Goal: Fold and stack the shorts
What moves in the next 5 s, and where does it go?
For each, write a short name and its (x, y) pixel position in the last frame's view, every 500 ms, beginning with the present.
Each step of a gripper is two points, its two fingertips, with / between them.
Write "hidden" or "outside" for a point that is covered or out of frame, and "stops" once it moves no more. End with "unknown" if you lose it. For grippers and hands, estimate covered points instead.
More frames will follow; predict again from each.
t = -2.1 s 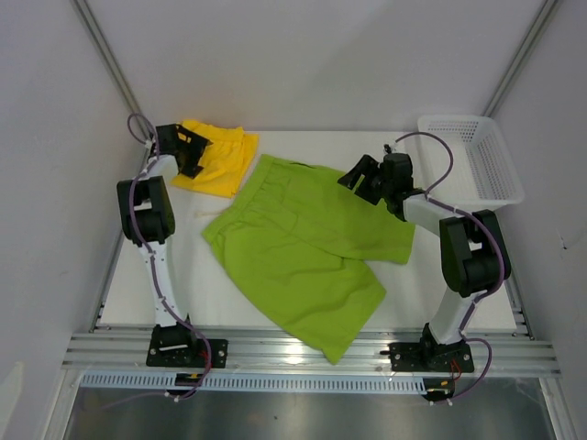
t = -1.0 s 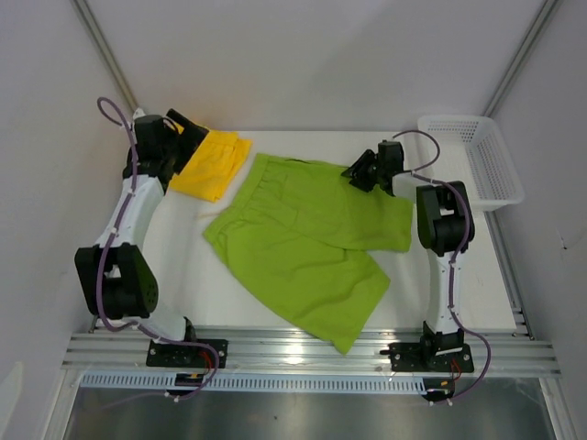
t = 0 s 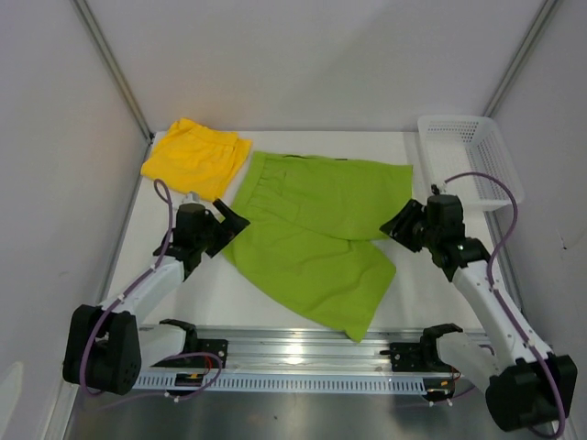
robot's left gripper: (228, 240)/(247, 222) (228, 246)/(248, 227) (224, 245)/(244, 226) (221, 247)/(241, 228) (220, 248)/(240, 228) (220, 243)/(240, 224) (218, 229)/(240, 211) (213, 227)/(236, 209) (212, 235)/(235, 216) stops
robot's right gripper: (382, 227)/(392, 233) (392, 268)/(402, 275) (380, 264)/(388, 271) (390, 252)/(391, 253) (398, 237)/(398, 237) (398, 218)/(398, 218) (369, 262)/(378, 267) (357, 303)/(370, 309) (351, 316)/(364, 322) (345, 316)/(357, 321) (343, 319)/(343, 319)

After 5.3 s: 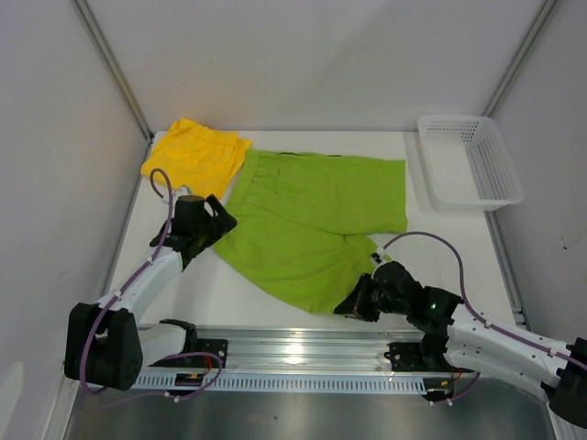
robot's left gripper: (210, 238)/(233, 220) (211, 240)/(234, 222) (211, 237)/(234, 219) (211, 244)/(234, 226) (202, 253)/(222, 233) (205, 251)/(224, 231) (222, 254)/(244, 237) (226, 242)/(248, 226) (226, 236)/(248, 220) (225, 237)/(247, 220) (218, 237)/(239, 219)
robot's right gripper: (335, 311)/(335, 311) (336, 298)/(336, 298) (350, 257)/(350, 257) (346, 235)/(348, 237) (354, 262)/(358, 263) (352, 261)/(352, 261) (343, 246)/(351, 250) (348, 259)/(356, 261) (343, 291)/(352, 290) (346, 298)/(349, 298) (345, 308)/(345, 308)

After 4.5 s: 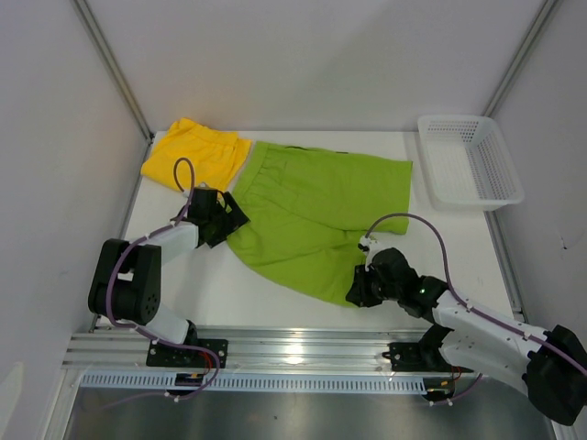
lime green shorts: (317, 217) (316, 217) (315, 216) (316, 216) (319, 218) (316, 220) (305, 222) (300, 225) (300, 221) (305, 218) (309, 212)
robot's left gripper: (226, 237)/(247, 220) (219, 237)/(241, 220) (203, 241)/(222, 221) (212, 231)/(223, 217) (220, 222)/(220, 222) (215, 217)/(215, 217) (191, 180)/(191, 180) (181, 175)/(181, 175) (187, 169)/(187, 169) (206, 162)/(206, 162) (218, 159)/(218, 159)
robot's right gripper: (346, 298)/(350, 297) (345, 309)/(345, 309) (353, 304)/(353, 304) (353, 303)/(353, 303) (350, 307)/(350, 307) (343, 322)/(343, 322) (333, 309)/(333, 309) (366, 241)/(366, 241) (384, 222)/(384, 222) (396, 210)/(396, 210) (393, 199)/(393, 199)

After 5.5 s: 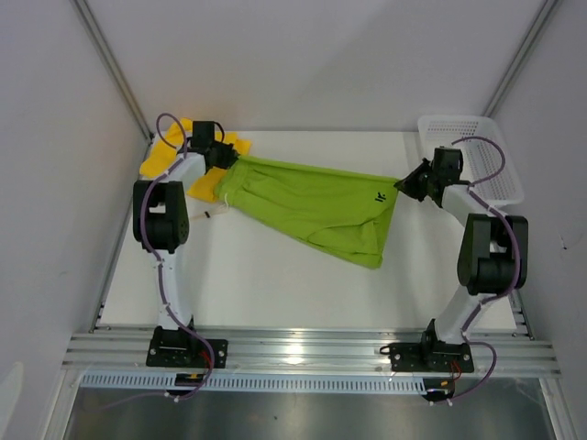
lime green shorts: (314, 206) (313, 205) (312, 204) (313, 204) (315, 207) (317, 209) (318, 210) (319, 213) (320, 216) (336, 243) (339, 256)
robot's left gripper: (237, 156)/(237, 155) (223, 162)/(233, 137) (211, 175)/(226, 151) (220, 196)/(237, 176) (225, 204)/(241, 187) (238, 204)/(247, 195) (240, 199)/(240, 199) (239, 200)/(239, 200) (240, 201)/(240, 201) (254, 239)/(254, 239) (234, 256)/(259, 239)
robot's right gripper: (397, 186)/(397, 186) (387, 175)/(401, 189) (379, 214)/(392, 222) (366, 235)/(375, 241) (367, 243)/(367, 243) (373, 241)/(373, 241) (370, 265)/(370, 265) (366, 291)/(370, 292) (370, 259)/(373, 260) (345, 249)/(348, 250) (317, 248)/(320, 249)

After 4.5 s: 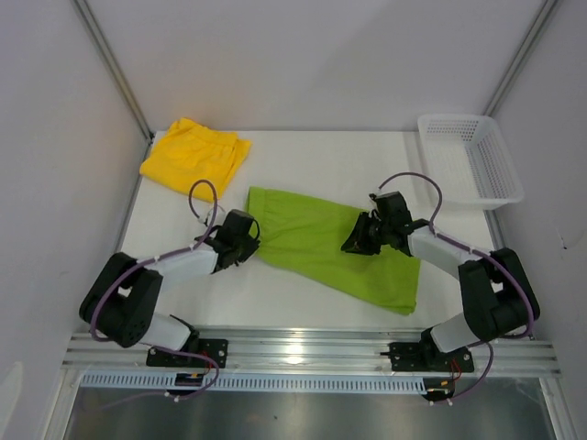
lime green shorts: (338, 247) (339, 257) (339, 261) (346, 258) (348, 241) (347, 230) stops
robot's left gripper: (255, 246)/(255, 245) (231, 253)/(256, 236) (226, 244)/(249, 230) (244, 231)/(263, 219) (259, 244)/(275, 236) (247, 257)/(269, 246) (248, 263)/(267, 251) (261, 257)/(277, 247) (264, 258)/(280, 248) (265, 257)/(277, 249) (265, 256)/(281, 246)
robot's right gripper: (342, 248)/(345, 249) (315, 250)/(318, 251) (320, 259)/(323, 260) (326, 253)/(329, 254) (327, 226)/(330, 227) (320, 222)/(324, 223) (293, 232)/(298, 232) (285, 253)/(290, 253) (276, 256)/(280, 256) (274, 256)/(280, 256) (298, 235)/(304, 236)

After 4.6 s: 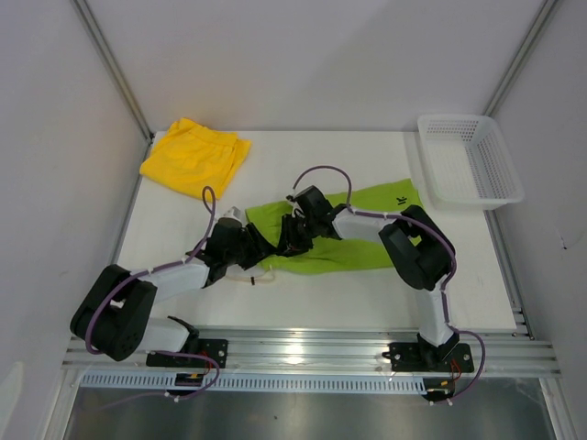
lime green shorts: (344, 231) (346, 231) (347, 230) (348, 231) (345, 231) (345, 230) (343, 229) (344, 234) (346, 240) (347, 243) (349, 247)
robot's left gripper: (265, 257)/(277, 250) (265, 255)/(282, 246) (263, 254)/(282, 249) (271, 251)/(273, 250) (260, 256)/(283, 251) (252, 262)/(276, 253) (264, 274)/(282, 260) (263, 262)/(278, 246) (266, 248)/(278, 233) (260, 242)/(272, 228) (255, 237)/(266, 222)
robot's right gripper: (276, 255)/(282, 255) (301, 234)/(307, 234) (320, 241)/(327, 242) (322, 241)/(329, 242) (319, 245)/(325, 246) (318, 250)/(323, 250) (314, 249)/(318, 249) (314, 248)/(318, 249) (309, 251)/(313, 251) stops

